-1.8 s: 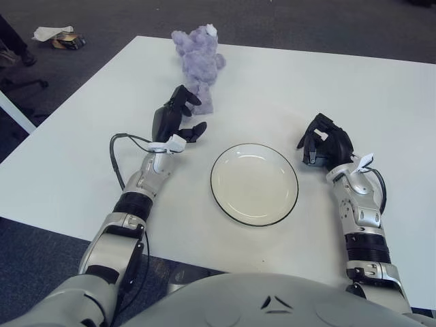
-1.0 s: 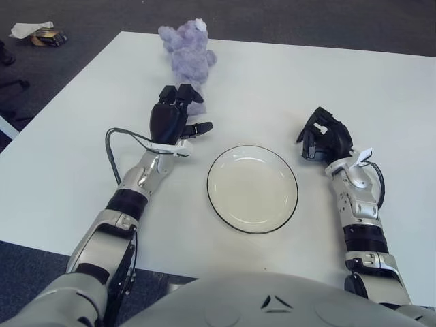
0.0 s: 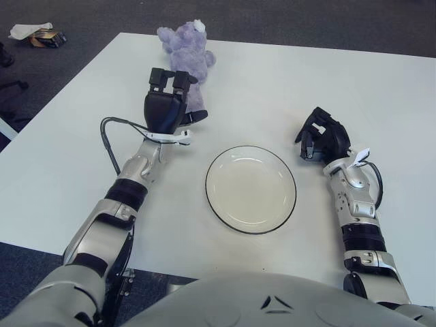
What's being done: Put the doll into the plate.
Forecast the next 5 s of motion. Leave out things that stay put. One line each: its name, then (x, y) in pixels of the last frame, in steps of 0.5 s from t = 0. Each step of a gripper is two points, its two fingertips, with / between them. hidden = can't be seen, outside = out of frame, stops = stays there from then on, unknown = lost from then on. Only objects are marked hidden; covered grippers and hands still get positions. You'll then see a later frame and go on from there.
left gripper: (206, 113)/(197, 81) (204, 106)/(189, 63) (201, 98)/(181, 45) (200, 99)/(178, 49) (204, 105)/(186, 73) (207, 108)/(193, 82) (207, 112)/(196, 86) (206, 118)/(197, 91) (205, 124)/(199, 96) (200, 122)/(196, 97) (192, 119)/(192, 100)

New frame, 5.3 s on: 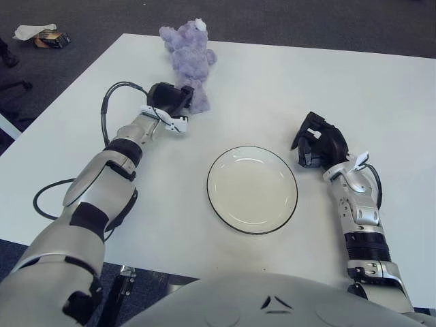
left gripper: (186, 117)/(189, 103) (184, 120)/(191, 107) (183, 122)/(192, 109) (189, 131)/(200, 119) (199, 145)/(213, 132) (205, 155)/(220, 143) (202, 151)/(215, 137) (198, 144)/(207, 129) (189, 125)/(194, 109) (187, 110)/(189, 94) (188, 100)/(191, 83)

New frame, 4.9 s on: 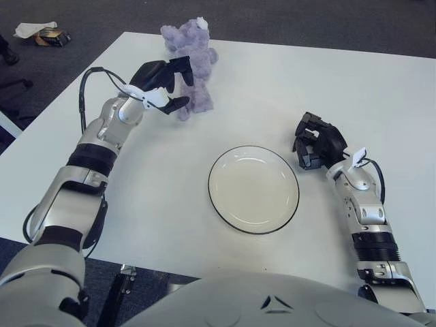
left gripper: (189, 99)/(191, 84) (186, 101)/(190, 78) (184, 103)/(190, 72) (181, 105)/(189, 67) (176, 104)/(190, 63) (173, 104)/(192, 59) (179, 106)/(199, 60) (187, 108)/(206, 63) (193, 112)/(212, 68) (196, 115)/(215, 75) (195, 115)/(210, 80)

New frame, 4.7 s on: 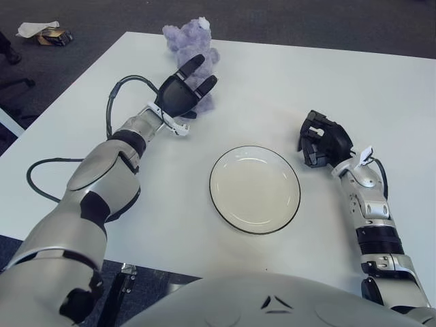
purple plush doll: (195, 64) (195, 64) (195, 64) (195, 64) (195, 64) (194, 65) (193, 67) (197, 72) (202, 77) (214, 90) (218, 100)
left gripper: (196, 116)/(216, 78) (194, 115)/(207, 81) (193, 114)/(198, 84) (198, 113)/(200, 85) (204, 111)/(202, 87) (203, 112)/(202, 89) (202, 113)/(202, 93) (203, 121)/(207, 104) (205, 129)/(212, 117) (207, 149)/(218, 142) (207, 165)/(218, 159)

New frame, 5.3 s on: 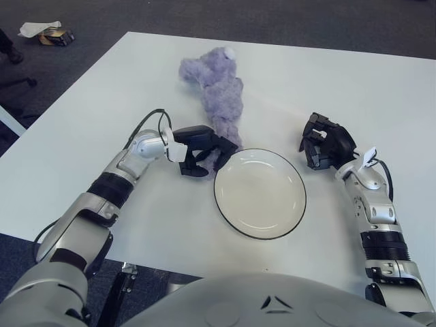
left gripper: (207, 173)/(217, 169) (209, 163)/(219, 157) (210, 158)/(219, 149) (208, 145)/(215, 132) (203, 132)/(211, 112) (197, 119)/(206, 92) (191, 110)/(205, 77) (192, 107)/(216, 71) (193, 112)/(226, 77) (197, 118)/(234, 85) (202, 124)/(242, 93)

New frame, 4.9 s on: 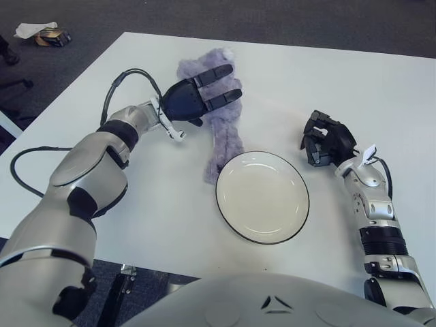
left gripper: (202, 123)/(241, 93) (204, 124)/(243, 94) (207, 125)/(246, 96) (209, 126)/(248, 97) (213, 125)/(250, 97) (213, 124)/(249, 99) (214, 122)/(246, 103) (214, 120)/(244, 106) (213, 120)/(241, 104) (213, 120)/(238, 101) (212, 121)/(235, 97)

